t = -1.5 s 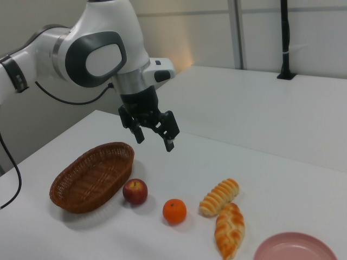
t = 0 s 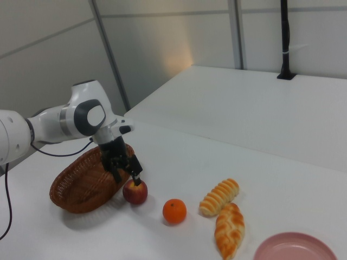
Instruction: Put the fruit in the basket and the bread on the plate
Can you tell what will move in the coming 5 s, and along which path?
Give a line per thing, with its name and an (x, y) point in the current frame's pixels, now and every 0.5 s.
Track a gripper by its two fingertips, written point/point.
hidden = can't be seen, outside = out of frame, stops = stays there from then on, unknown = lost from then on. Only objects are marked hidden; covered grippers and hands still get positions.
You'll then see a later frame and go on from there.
red apple: (135, 192) (136, 191) (138, 191) (139, 190) (121, 189) (103, 189) (88, 189) (85, 191) stops
gripper: (138, 184)/(120, 181) (136, 195)/(118, 192) (140, 196)/(123, 193) (144, 193)/(129, 191) (136, 172)/(121, 169) (89, 172)/(73, 171) (100, 175)/(85, 171) (173, 182)/(158, 174) (216, 204)/(201, 193) (229, 214)/(214, 201) (226, 204)/(211, 191)

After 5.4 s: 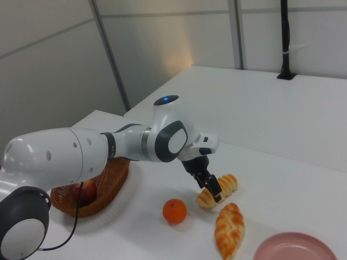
ridged bread roll: (217, 191) (216, 191) (226, 185) (246, 197) (271, 221) (286, 240) (284, 247) (284, 252) stops
gripper: (218, 199)/(203, 187) (217, 206)/(202, 194) (214, 202)/(205, 194) (238, 180)/(234, 175) (260, 223)/(255, 217) (273, 255)/(264, 246) (278, 255)/(259, 235) (239, 216)/(217, 201) (190, 201)/(170, 193) (175, 207)/(156, 199) (182, 210)/(163, 202)

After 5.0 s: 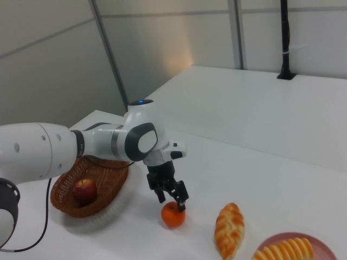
orange: (173, 214) (173, 211) (166, 204) (129, 179) (108, 168) (99, 167) (93, 170) (88, 173) hidden hidden hidden
gripper: (182, 210)/(163, 202) (185, 218)/(169, 211) (181, 205)/(167, 198) (139, 182)/(128, 176) (116, 169)/(106, 163) (105, 172)/(93, 166) (148, 171)/(134, 166) (220, 199)/(191, 199) (231, 214)/(202, 215) (240, 231)/(211, 230) (238, 232)/(220, 232)

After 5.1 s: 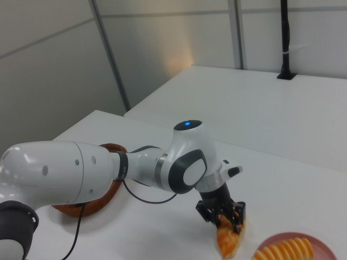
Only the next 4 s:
braided bread: (230, 231) (249, 237) (268, 243) (285, 250) (299, 256) (307, 259) stops
gripper: (238, 231)/(222, 230) (233, 206)/(226, 204) (262, 231)/(256, 225) outside/(281, 259) outside outside/(286, 251) (263, 229)/(245, 206) (189, 185)/(169, 173) (176, 174)/(152, 166)

